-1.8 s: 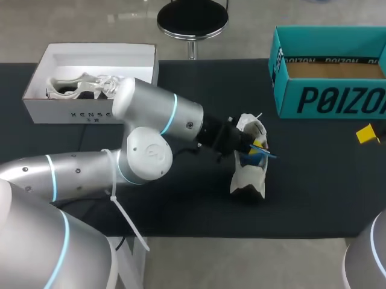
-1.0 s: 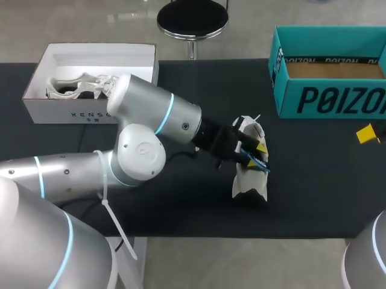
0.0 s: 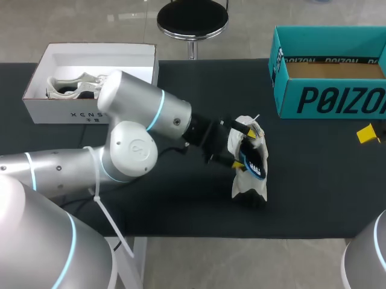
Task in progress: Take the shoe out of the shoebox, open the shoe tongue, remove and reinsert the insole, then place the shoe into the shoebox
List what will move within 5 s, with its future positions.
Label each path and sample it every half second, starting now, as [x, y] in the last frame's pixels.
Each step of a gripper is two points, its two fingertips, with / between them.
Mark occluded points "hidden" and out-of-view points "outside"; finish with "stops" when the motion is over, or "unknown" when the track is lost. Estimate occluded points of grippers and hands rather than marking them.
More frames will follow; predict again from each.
black and blue insole: [253, 157] [253, 157] [253, 157] [255, 157] [254, 155] [252, 153] stops
robot's left gripper: [255, 141]/[243, 164] [251, 149]/[244, 162] [252, 154]/[249, 162] [255, 156]/[255, 157] [252, 154]/[251, 155] [252, 153]/[251, 154] [261, 144]/[250, 160] [256, 156]/[255, 157] [251, 147]/[250, 148] [263, 148]/[254, 159] [272, 132]/[249, 154]

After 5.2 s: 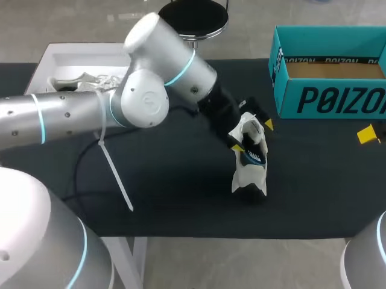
robot's left gripper: [270, 130]/[245, 149] [265, 141]/[246, 147] [254, 155]/[253, 155] [254, 164]/[254, 164] [255, 160]/[255, 160] [254, 169]/[254, 169] [253, 165]/[253, 165] [253, 158]/[253, 158] [244, 160]/[244, 160] [244, 162]/[244, 162] [240, 163]/[240, 163]

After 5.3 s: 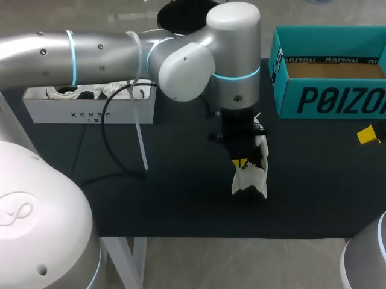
robot's left gripper: [239, 166]/[239, 166] [240, 168]/[240, 168] [243, 169]/[243, 169] [244, 163]/[244, 163] [246, 163]/[245, 163] [249, 162]/[249, 162] [248, 166]/[248, 166] [247, 152]/[247, 152] [249, 165]/[249, 165] [249, 172]/[249, 172] [256, 181]/[256, 181]

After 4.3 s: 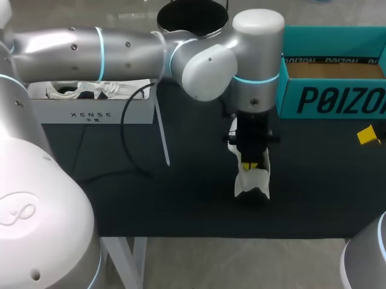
robot's left gripper: [249, 170]/[249, 170] [255, 177]/[255, 177] [258, 175]/[258, 175] [261, 171]/[261, 171] [261, 177]/[261, 177] [260, 156]/[260, 156] [262, 148]/[249, 151] [265, 142]/[236, 148] [270, 131]/[240, 138] [269, 108]/[238, 117] [261, 123]/[251, 127]

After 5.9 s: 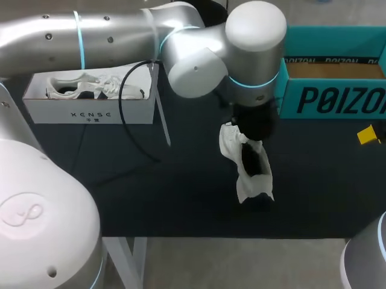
robot's left gripper: [249, 132]/[246, 133] [259, 124]/[236, 135] [259, 127]/[245, 134] [250, 145]/[250, 145] [239, 116]/[239, 116] [226, 109]/[222, 124] [230, 124]/[239, 149] [241, 145]/[252, 170] [247, 162]/[259, 189] [256, 171]/[269, 197] [258, 176]/[270, 199]

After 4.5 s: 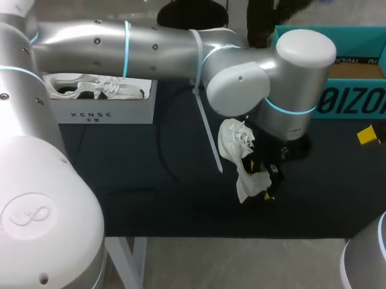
white and black sneaker: [246, 162] [246, 162] [248, 158] [242, 140] [212, 101] [179, 65] [166, 63] [158, 58] [143, 42] [123, 31] [114, 28]
black and blue insole: [248, 164] [248, 164] [249, 160] [243, 143] [230, 126] hidden hidden hidden hidden hidden hidden
robot's left gripper: [256, 171]/[269, 197] [258, 176]/[270, 199] [263, 183]/[265, 187] [258, 176]/[260, 179] [222, 133]/[223, 135] [173, 93]/[174, 95] [167, 93]/[168, 96] [167, 93]/[168, 96] [132, 73]/[132, 75] [84, 45]/[83, 48] [83, 44]/[82, 47]

